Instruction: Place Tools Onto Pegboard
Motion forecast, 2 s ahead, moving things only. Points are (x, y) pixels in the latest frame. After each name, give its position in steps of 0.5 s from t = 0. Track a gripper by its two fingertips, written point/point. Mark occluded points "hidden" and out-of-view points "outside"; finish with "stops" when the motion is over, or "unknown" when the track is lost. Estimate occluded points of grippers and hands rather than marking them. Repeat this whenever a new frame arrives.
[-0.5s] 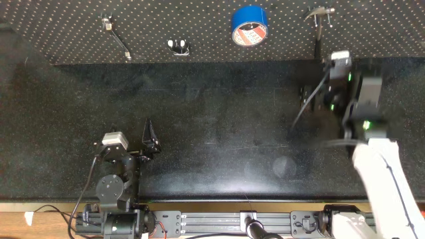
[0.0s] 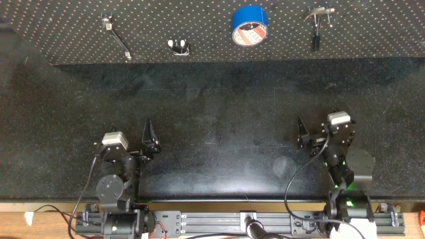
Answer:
right gripper: (297, 116)/(335, 108) (301, 123)/(338, 114) stops

